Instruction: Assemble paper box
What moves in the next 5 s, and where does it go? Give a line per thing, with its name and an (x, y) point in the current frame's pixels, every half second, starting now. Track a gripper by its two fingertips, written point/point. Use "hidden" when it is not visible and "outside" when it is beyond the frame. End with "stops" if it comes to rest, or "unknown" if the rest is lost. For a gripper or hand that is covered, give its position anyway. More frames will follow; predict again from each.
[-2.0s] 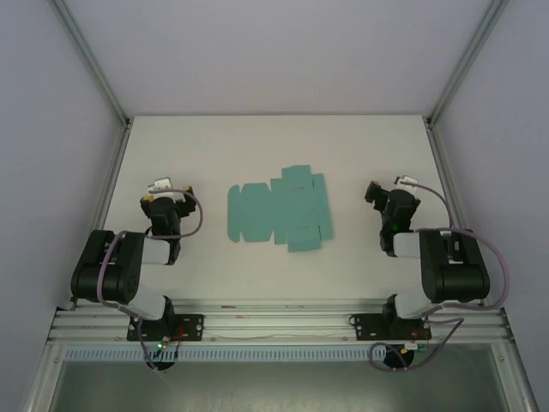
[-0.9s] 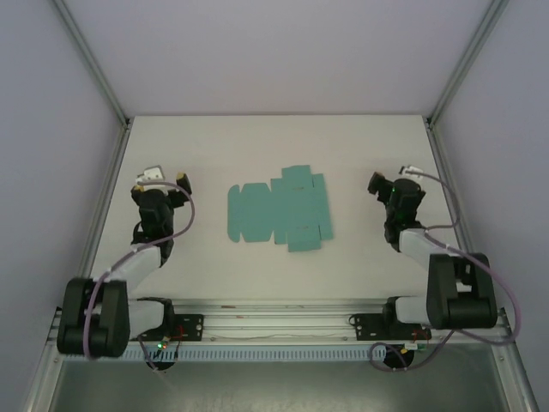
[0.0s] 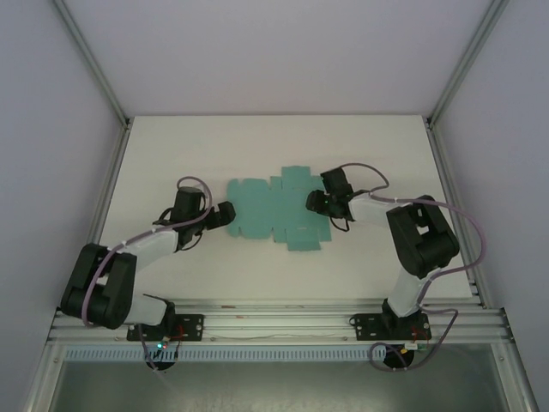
teal paper box: (279, 207) (278, 203) (279, 189) (282, 168) (277, 166) (274, 175) (274, 207) (274, 228) (273, 226) (272, 225) (269, 222)
robot's left gripper: (207, 215)/(232, 209) (235, 206)/(248, 202) (249, 193)/(250, 192) (240, 169)/(240, 169) (231, 178)/(231, 179) (212, 180)/(229, 180) (187, 202)/(213, 193) (223, 180)/(244, 173) (244, 177)/(261, 168) (245, 174)/(254, 170) (261, 176)/(266, 175)
robot's right gripper: (306, 202)/(318, 203) (306, 198)/(318, 198) (308, 197)/(322, 196) (334, 179)/(351, 173) (327, 186)/(335, 180) (327, 182)/(327, 182) (311, 200)/(311, 200) (289, 191)/(289, 190) (286, 185)/(286, 184) stops

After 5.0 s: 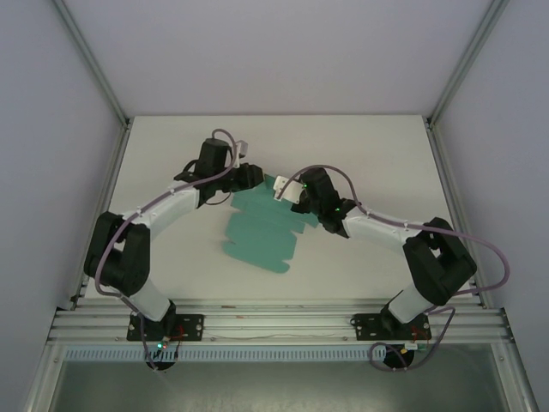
teal paper box: (269, 222) (262, 209) (257, 201) (265, 203) (269, 204) (268, 205) (268, 208) (271, 212) (279, 214) (284, 213) (284, 209)
robot's left gripper: (261, 176)/(266, 175) (271, 169)/(274, 167) (268, 169)/(274, 164) (197, 184)/(222, 176) (218, 195)/(238, 191) (239, 193)/(254, 191) (251, 190)/(254, 189) (252, 193)/(252, 193) (229, 192)/(251, 190) (197, 165)/(222, 157) (223, 177)/(244, 173)
robot's right gripper: (286, 184)/(286, 184) (287, 183)/(287, 183) (286, 177)/(286, 177) (296, 178)/(297, 178) (294, 176)/(294, 176) (289, 181)/(289, 181) (289, 182)/(289, 182) (289, 183)/(289, 183) (288, 177)/(288, 177) (285, 178)/(285, 178) (284, 175)/(284, 175)

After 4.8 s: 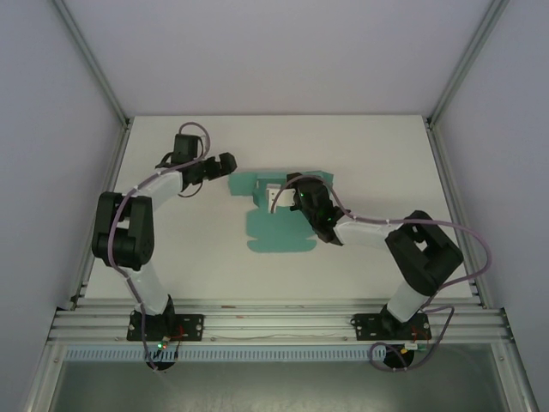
teal paper box: (282, 209) (287, 209) (287, 207) (288, 205) (289, 209) (288, 213) (285, 216) (285, 221) (289, 229) (288, 229) (284, 224)
robot's left gripper: (211, 169)/(235, 162) (234, 191)/(253, 190) (233, 184)/(253, 186) (245, 192)/(263, 196) (255, 192)/(271, 198) (265, 184)/(273, 187) (268, 184)/(270, 185) (266, 191)/(267, 192) (275, 198)/(276, 199) (268, 196)/(276, 201) (271, 196)/(273, 196)
robot's right gripper: (283, 175)/(283, 174) (284, 175)/(284, 175) (285, 171)/(285, 171) (286, 175)/(286, 175) (287, 181)/(287, 181) (286, 183)/(286, 183) (287, 185)/(287, 183) (291, 180)/(304, 161) (280, 197)/(289, 184) stops

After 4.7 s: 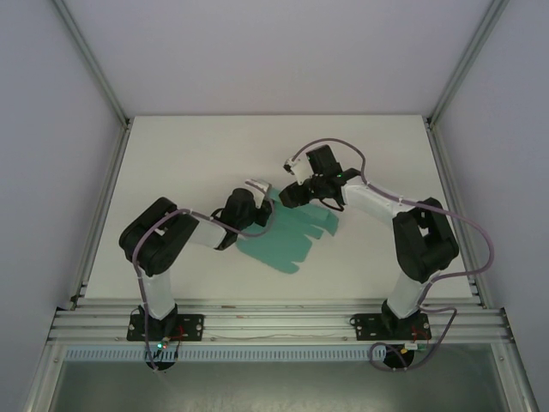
teal paper box: (287, 228) (283, 220) (280, 212) (276, 206) (273, 203) (271, 202) stops
robot's left gripper: (269, 197)/(273, 200) (267, 193)/(269, 194) (264, 187)/(265, 187) (263, 187)/(265, 187) (261, 183)/(263, 183) (259, 179)/(261, 179) (244, 180)/(259, 180) (246, 179)/(262, 180) (254, 175)/(269, 179) (263, 172)/(272, 175) (268, 170)/(269, 171)
robot's right gripper: (278, 198)/(285, 189) (291, 195)/(306, 182) (305, 197)/(319, 186) (300, 189)/(300, 188) (297, 190)/(297, 190) (295, 188)/(296, 188) (293, 190)/(294, 189) (292, 191)/(293, 190) (289, 195)/(289, 195) (287, 198)/(288, 197) (291, 194)/(291, 193)

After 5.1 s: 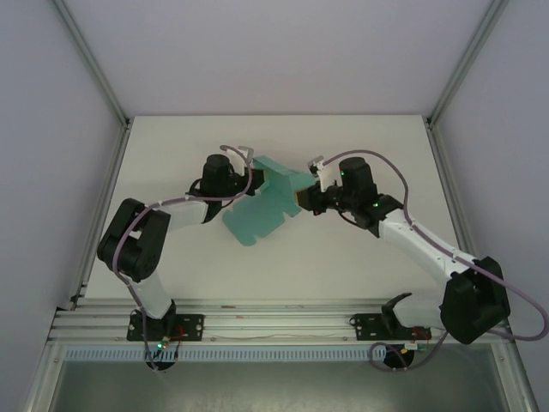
teal paper box: (269, 199) (269, 204) (270, 210) (271, 213) (269, 207) (270, 203) (270, 203) (269, 202) (269, 202) (267, 205) (267, 208)
robot's left gripper: (265, 170)/(266, 170) (250, 186)/(252, 186) (245, 190)/(247, 190) (250, 188)/(252, 188) (246, 182)/(248, 183) (244, 178)/(246, 179) (246, 179)/(248, 179) (241, 180)/(243, 180) (240, 178)/(241, 178) (244, 179)/(245, 179) (247, 178)/(248, 178)
robot's right gripper: (291, 195)/(294, 191) (313, 184)/(342, 170) (301, 189)/(327, 175) (284, 186)/(311, 174) (298, 180)/(329, 175) (312, 207)/(342, 201) (290, 192)/(317, 185) (277, 193)/(298, 190) (294, 190)/(320, 184) (328, 182)/(349, 179) (295, 201)/(305, 189)

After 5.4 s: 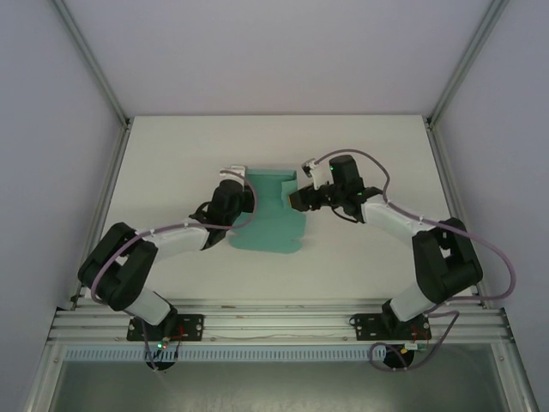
teal paper box: (269, 210) (274, 210) (281, 210) (286, 209) (279, 218) (274, 228) (268, 239) (271, 232) (273, 227) stops
robot's left gripper: (249, 184)/(251, 184) (249, 190)/(250, 191) (254, 194)/(256, 194) (257, 193)/(259, 193) (254, 197)/(256, 197) (260, 186)/(262, 187) (267, 217)/(268, 218) (269, 209)/(269, 210) (268, 200)/(272, 209) (273, 176)/(288, 202) (183, 172)/(217, 172)
robot's right gripper: (285, 199)/(293, 190) (287, 193)/(290, 191) (296, 190)/(296, 190) (298, 189)/(302, 189) (282, 191)/(306, 182) (314, 175)/(346, 171) (334, 198)/(366, 196) (336, 199)/(367, 197) (333, 199)/(364, 197) (331, 200)/(361, 197) (283, 199)/(296, 175)

